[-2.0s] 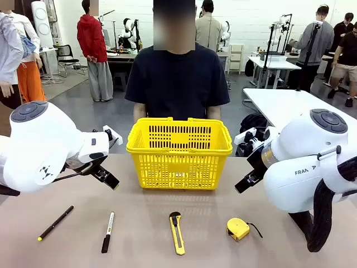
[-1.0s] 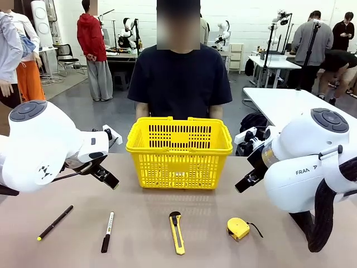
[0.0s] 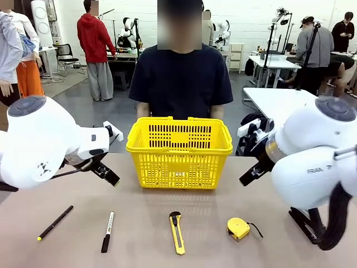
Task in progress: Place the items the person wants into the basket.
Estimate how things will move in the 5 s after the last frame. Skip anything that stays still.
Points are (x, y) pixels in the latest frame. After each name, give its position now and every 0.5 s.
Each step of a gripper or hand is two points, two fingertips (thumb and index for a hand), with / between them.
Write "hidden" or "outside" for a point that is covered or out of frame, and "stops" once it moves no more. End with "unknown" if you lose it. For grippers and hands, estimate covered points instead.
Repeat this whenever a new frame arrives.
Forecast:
hand on the left: outside outside outside outside outside outside outside outside outside (152, 86)/(146, 88) (177, 134)/(176, 152)
robot's left gripper: (116, 183)/(98, 170) (89, 153)/(68, 135) (79, 140)/(54, 118) (79, 136)/(57, 117) outside outside outside outside stops
robot's right gripper: (263, 168)/(244, 181) (322, 136)/(292, 157) (356, 124)/(319, 150) outside/(324, 148) outside outside outside outside stops

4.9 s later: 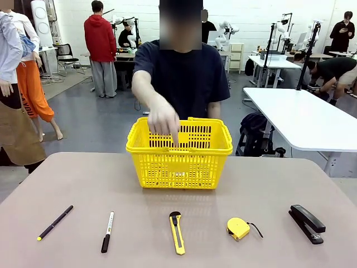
hand on the left: (178, 129)/(177, 146) (175, 153)/(173, 173) (172, 159)/(171, 179) (171, 156)/(171, 176) (172, 155)/(172, 175) (173, 154)/(173, 174) (175, 153)/(173, 174) (175, 152)/(173, 173) outside outside (158, 113)/(167, 116)
robot's left gripper: outside outside outside (51, 119)/(28, 114) (128, 163)/(96, 155) (140, 166)/(107, 162) (142, 168)/(109, 163) (172, 206)/(138, 200) (186, 225)/(154, 223) (191, 232)/(160, 230) (194, 233)/(164, 232)

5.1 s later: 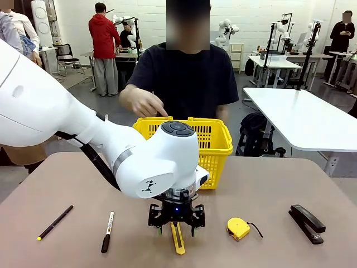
yellow utility knife: (177, 233) (177, 233) (177, 233) (176, 233) (177, 209) (178, 179) (175, 157) (164, 149) (160, 135) (160, 118) (158, 111)
hand on the left: (158, 113)/(167, 116) (130, 126)/(125, 129) outside outside outside outside outside outside outside outside outside
robot's left gripper: (193, 233)/(163, 232) (191, 234)/(161, 233) (179, 237)/(172, 236) (178, 236)/(175, 236) (182, 234)/(174, 234) (181, 177)/(170, 174) (186, 163)/(175, 160) (184, 162)/(172, 159) (155, 118)/(147, 115) (158, 111)/(152, 110) (160, 111)/(153, 110)

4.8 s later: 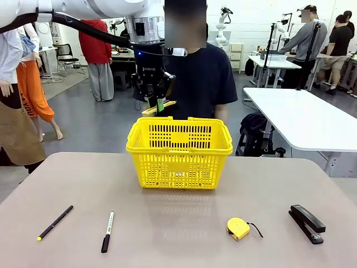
yellow utility knife: (160, 107) (156, 117) (153, 126) (161, 131) (174, 130) (175, 136) (172, 170) hidden hidden hidden hidden
robot's left gripper: (160, 110)/(154, 109) (159, 112)/(152, 111) (153, 130)/(147, 128) (158, 134)/(154, 131) (176, 133)/(172, 130) (173, 142)/(168, 139) (175, 144)/(163, 137) (174, 144)/(160, 137) (175, 138)/(160, 130) (160, 107)/(144, 100) (86, 108)/(75, 104)

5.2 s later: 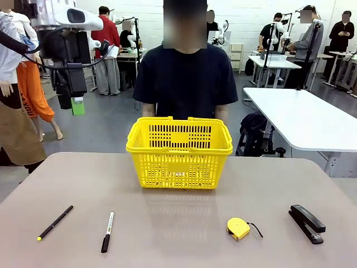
hand on the left: outside outside outside outside outside outside outside (103, 121)/(93, 122) (83, 155)/(68, 174) (79, 156)/(66, 177) (77, 157)/(65, 178)
robot's left gripper: (79, 116)/(68, 111) (83, 120)/(70, 115) (83, 119)/(70, 114) (33, 85)/(38, 75) outside outside outside stops

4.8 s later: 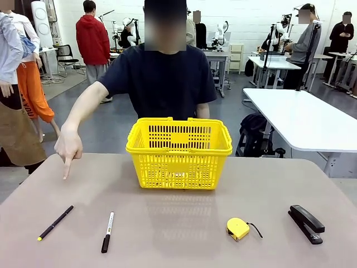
hand on the left: (78, 157)/(65, 179) (77, 155)/(65, 176) (85, 152)/(72, 172) (91, 149)/(78, 169) (93, 148)/(80, 168) stops
robot's left gripper: outside outside outside (33, 164)/(21, 151) (42, 165)/(27, 153) (42, 165)/(27, 152) (62, 183)/(41, 174) (62, 201)/(39, 192) (66, 204)/(45, 196) (69, 213)/(49, 204) (69, 217)/(53, 210)

